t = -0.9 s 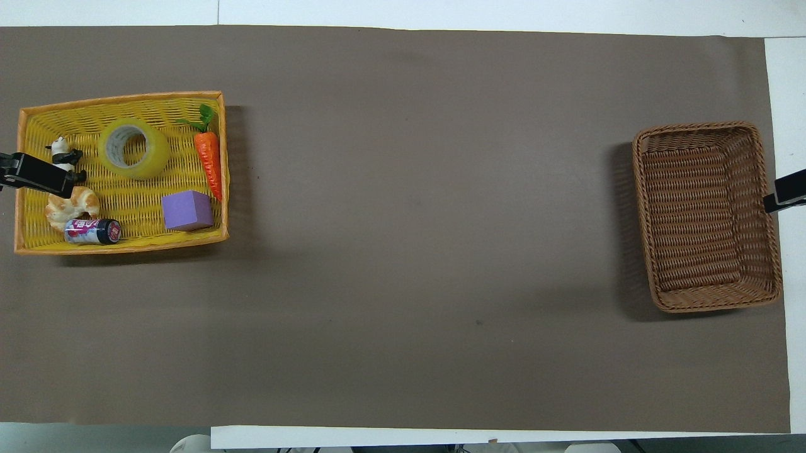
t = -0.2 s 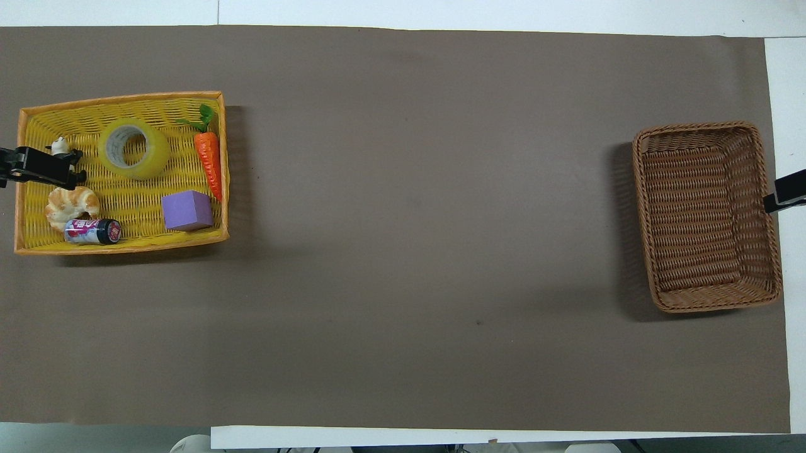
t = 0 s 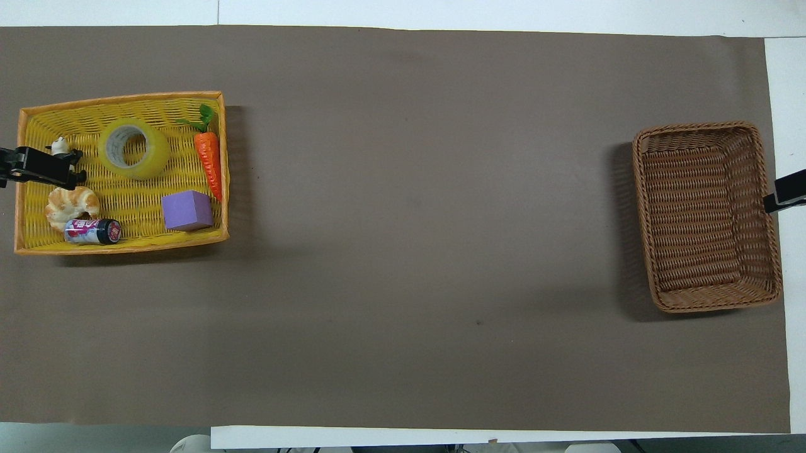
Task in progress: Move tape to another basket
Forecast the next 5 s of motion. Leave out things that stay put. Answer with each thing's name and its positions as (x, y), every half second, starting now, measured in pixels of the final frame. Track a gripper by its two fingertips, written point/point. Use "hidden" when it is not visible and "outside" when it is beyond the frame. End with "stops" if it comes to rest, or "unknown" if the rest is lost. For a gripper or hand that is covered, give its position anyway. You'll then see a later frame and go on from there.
yellow tape roll: (135, 148) (135, 148) (135, 148) (135, 149) (133, 152) (132, 156) (138, 162) (241, 147) (311, 140) (326, 144) (336, 153)
robot's left gripper: (98, 181)/(40, 181) (105, 166)/(58, 171) (107, 152)/(60, 157) (117, 158)/(73, 163) (125, 165)/(87, 169) (128, 167)/(103, 170) (110, 165)/(99, 167) (179, 146)/(168, 150) (306, 158)/(295, 165) (309, 159)/(298, 166) (327, 172)/(316, 177)
robot's right gripper: outside/(770, 205) outside/(770, 205) outside/(770, 205) outside/(770, 205) outside/(770, 205) outside/(770, 205) outside/(770, 205) outside/(755, 205) (651, 154)/(619, 137) (481, 139)/(465, 108) (417, 153)/(396, 124)

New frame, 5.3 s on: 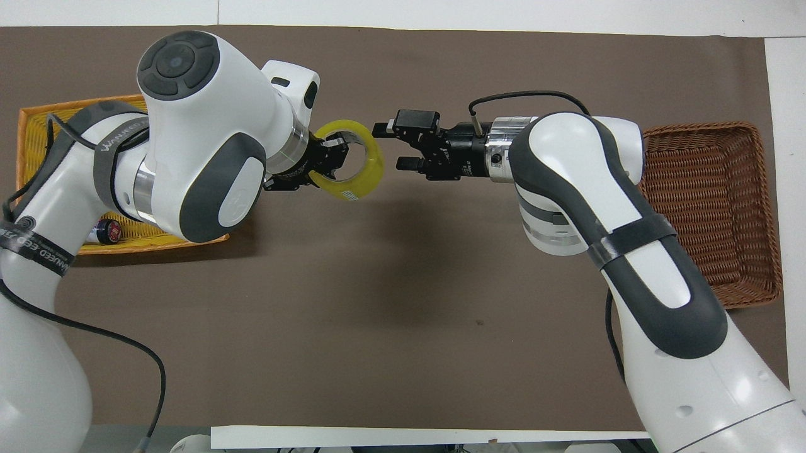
yellow tape roll: (344, 160) (345, 161) (343, 163) (343, 164) (363, 158) (525, 172) (690, 205) (713, 233) (694, 229) stops
robot's left gripper: (328, 174)/(317, 180) (327, 176)/(316, 181) (326, 177)/(315, 183) (326, 178)/(315, 184) (322, 162)/(282, 182) (122, 147)/(67, 170) (38, 139)/outside (33, 140)/outside (39, 153)/outside (43, 159)/outside (53, 172)/outside
robot's right gripper: (396, 162)/(374, 132) (386, 172)/(362, 142) (373, 173)/(354, 151) (369, 171)/(354, 153) (374, 171)/(359, 154) (543, 159)/(533, 149) (739, 225)/(734, 225) (726, 238)/(722, 240) (709, 230)/(704, 233) (723, 225)/(712, 229) (798, 184)/(759, 202)

